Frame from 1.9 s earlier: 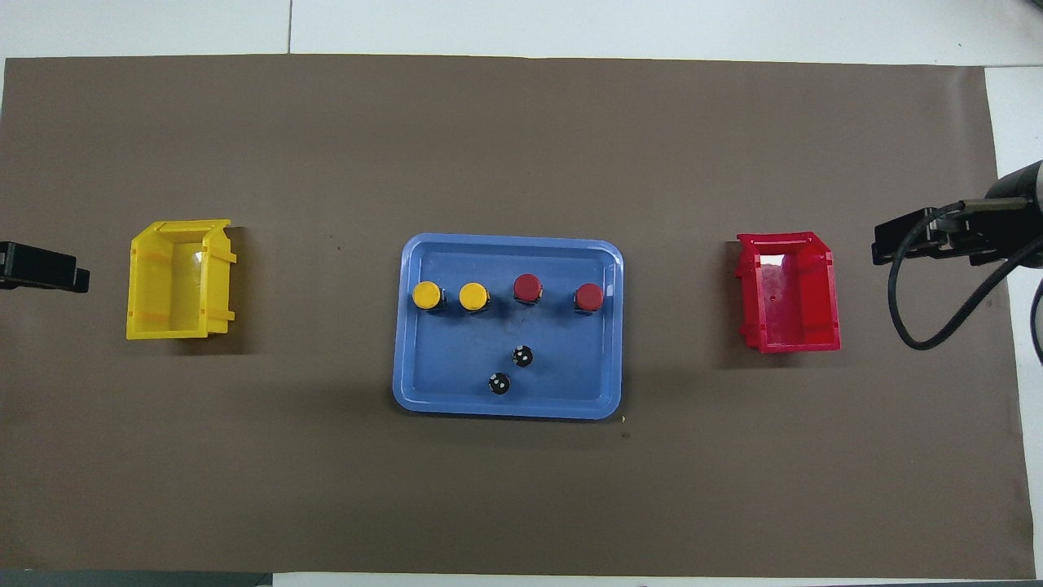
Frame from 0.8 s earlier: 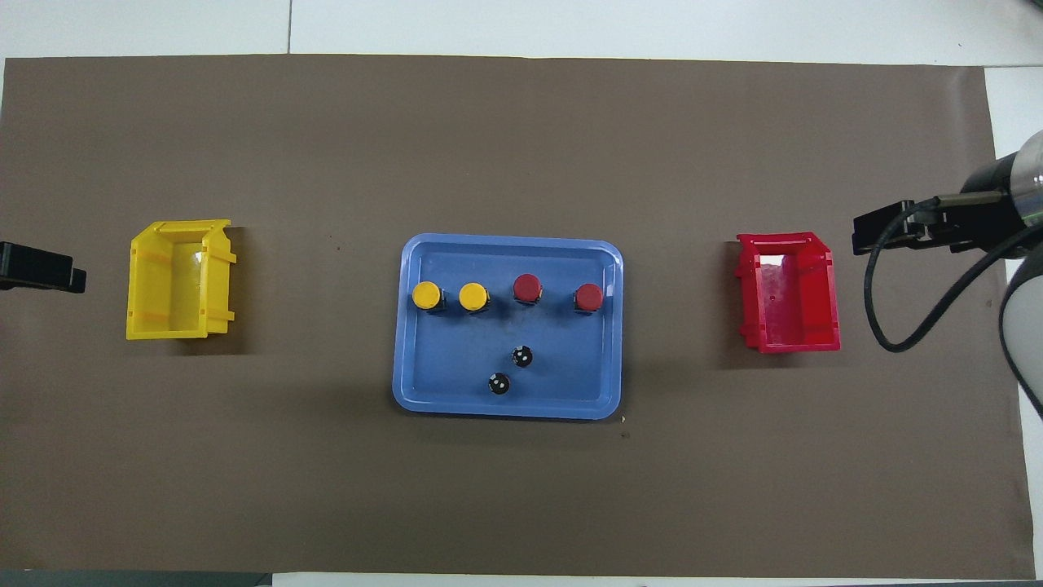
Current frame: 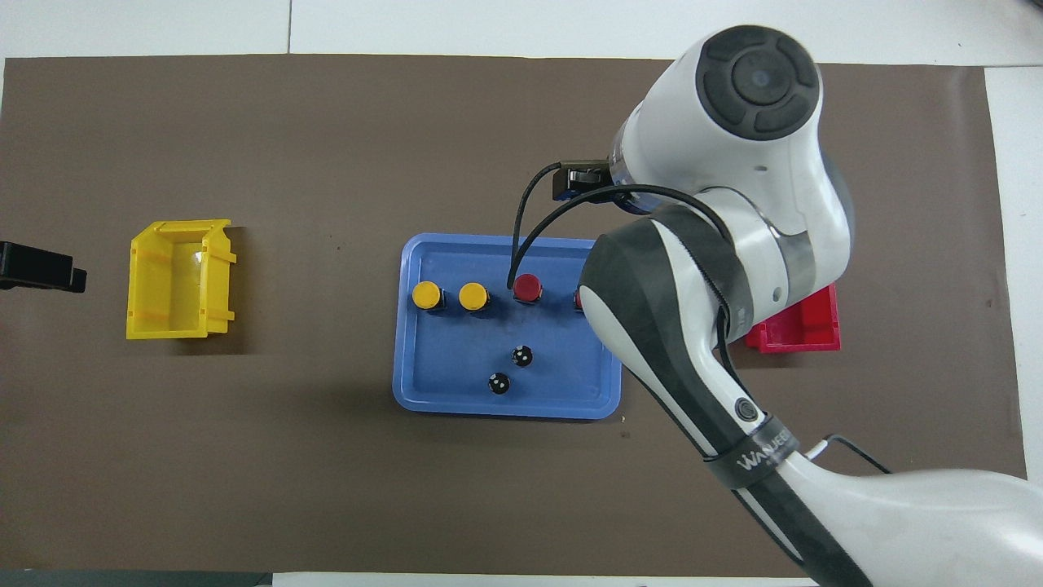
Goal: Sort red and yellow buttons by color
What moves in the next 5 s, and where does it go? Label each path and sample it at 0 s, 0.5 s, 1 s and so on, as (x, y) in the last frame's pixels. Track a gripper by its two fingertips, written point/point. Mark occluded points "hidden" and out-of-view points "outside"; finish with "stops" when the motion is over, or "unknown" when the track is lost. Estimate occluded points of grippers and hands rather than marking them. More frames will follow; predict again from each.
red button: (588, 298) (588, 298) hidden hidden (600, 274) hidden hidden hidden hidden (799, 305) hidden
yellow button: (427, 295) (427, 295) (427, 295) (427, 295) (427, 295) (427, 295) (427, 295) hidden hidden (130, 259) (150, 283)
robot's left gripper: (74, 280)/outside (74, 280)/outside (74, 280)/outside (78, 282)/outside (78, 282)/outside (334, 270)/(284, 281) (437, 284)/(395, 294) (447, 288)/(406, 298) (437, 288)/(412, 295) (199, 244)/(167, 248) (152, 277)/(123, 281)
robot's right gripper: (652, 198)/(579, 196) (616, 257)/(554, 254) (613, 282)/(565, 280) (600, 296)/(568, 296) (621, 269)/(597, 268) (784, 249)/(758, 251) (811, 274)/(787, 276) (801, 296)/(779, 299) (810, 301)/(787, 304) (819, 297)/(780, 302) (830, 264)/(783, 271)

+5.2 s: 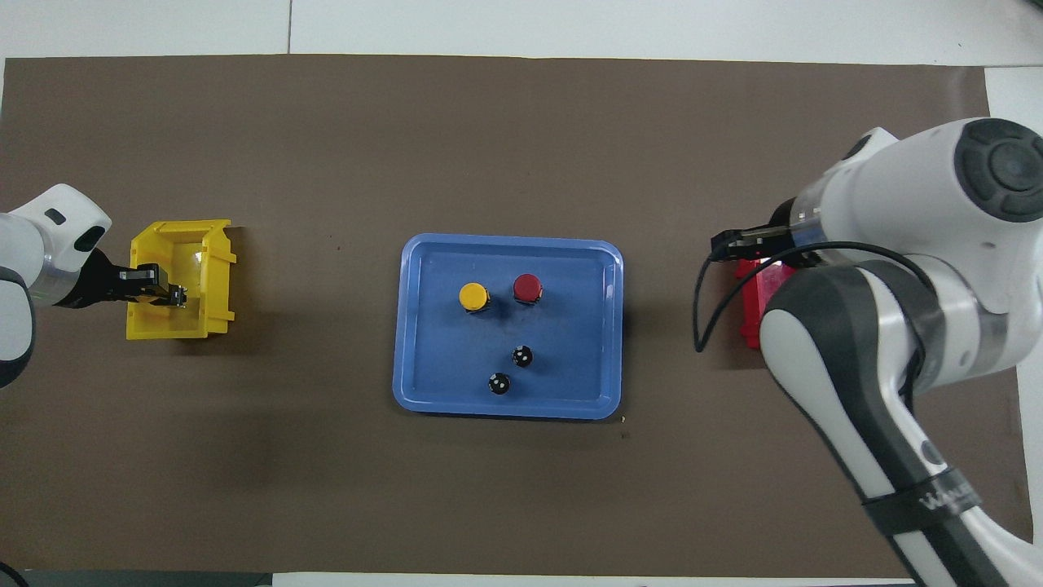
red button: (526, 289) (526, 289) hidden hidden hidden hidden hidden hidden hidden (774, 269) (774, 269)
yellow button: (474, 297) (474, 297) (474, 297) (474, 297) (474, 297) hidden hidden hidden hidden (253, 228) (162, 239)
robot's left gripper: (160, 287)/(133, 291) (178, 299)/(152, 303) (169, 286)/(125, 292) (109, 250)/(29, 256) (137, 255)/(57, 261) (240, 244)/(167, 258) (482, 294)/(423, 312) (496, 295)/(444, 313) (483, 289)/(459, 298) (279, 226)/(248, 232) (149, 238)/(120, 239)
robot's right gripper: (782, 249)/(733, 254) (594, 272)/(548, 271) (561, 282)/(518, 282) (551, 285)/(511, 286) (548, 275)/(521, 275) (722, 211)/(692, 213) (807, 224)/(778, 228) (811, 238)/(783, 242) (795, 261)/(769, 265) (813, 261)/(765, 269) (905, 234)/(832, 246)

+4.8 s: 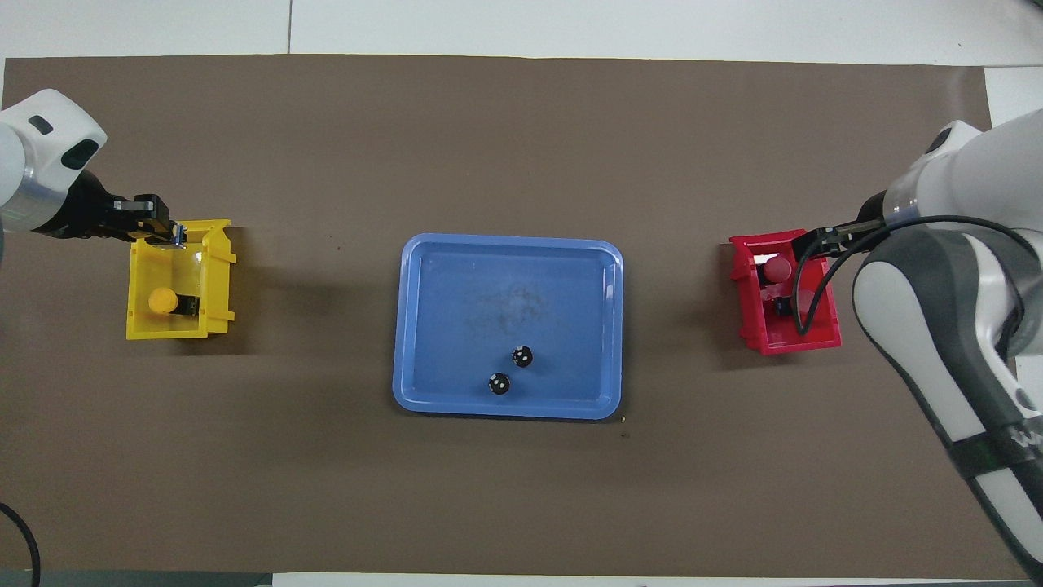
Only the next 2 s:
yellow button: (160, 233) (165, 249) (172, 254) stops
robot's left gripper: (164, 230)/(133, 232) (157, 254)/(129, 254) (180, 254)/(154, 253) (188, 251)/(144, 250) (121, 234)/(45, 231)
robot's right gripper: (864, 242)/(803, 252) (995, 262)/(907, 272) (1029, 239)/(937, 247) stops

